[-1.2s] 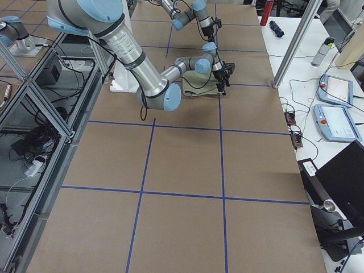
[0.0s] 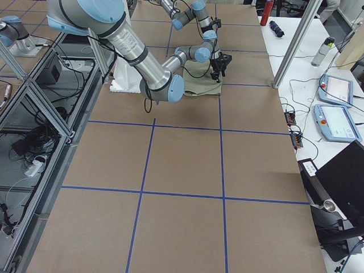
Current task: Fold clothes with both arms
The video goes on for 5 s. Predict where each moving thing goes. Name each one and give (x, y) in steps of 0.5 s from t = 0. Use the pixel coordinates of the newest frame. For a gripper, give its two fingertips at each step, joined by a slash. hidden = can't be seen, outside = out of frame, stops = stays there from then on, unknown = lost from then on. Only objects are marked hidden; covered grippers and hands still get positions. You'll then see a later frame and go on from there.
robot's left gripper: (214, 49)/(214, 53) (214, 48)/(214, 53) (214, 48)/(214, 53) (214, 48)/(214, 53) (214, 49)/(213, 54) (212, 55)/(212, 60) (209, 61)/(209, 67) (217, 58)/(218, 66) (226, 52)/(226, 59) (229, 32)/(227, 40) (226, 1)/(221, 8)
robot's right gripper: (223, 77)/(218, 83) (221, 79)/(218, 83) (220, 81)/(220, 81) (225, 84)/(225, 84) (227, 82)/(225, 85) (231, 73)/(228, 81) (231, 74)/(228, 83) (231, 74)/(228, 84) (229, 77)/(227, 86) (232, 86)/(233, 97) (232, 120)/(238, 134)

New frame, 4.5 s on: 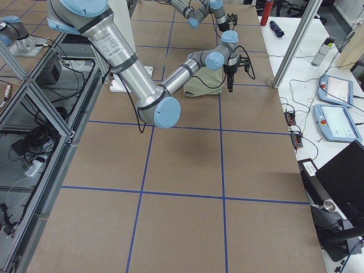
robot's left gripper: (229, 30)/(227, 37) outside/(220, 6) outside outside outside outside stops
robot's right gripper: (232, 88)/(234, 99) (231, 125)/(237, 140) (204, 165)/(205, 184) (192, 174)/(193, 194) (195, 169)/(196, 188) (194, 169)/(194, 189) (193, 170)/(193, 190) (192, 171)/(192, 191) stops

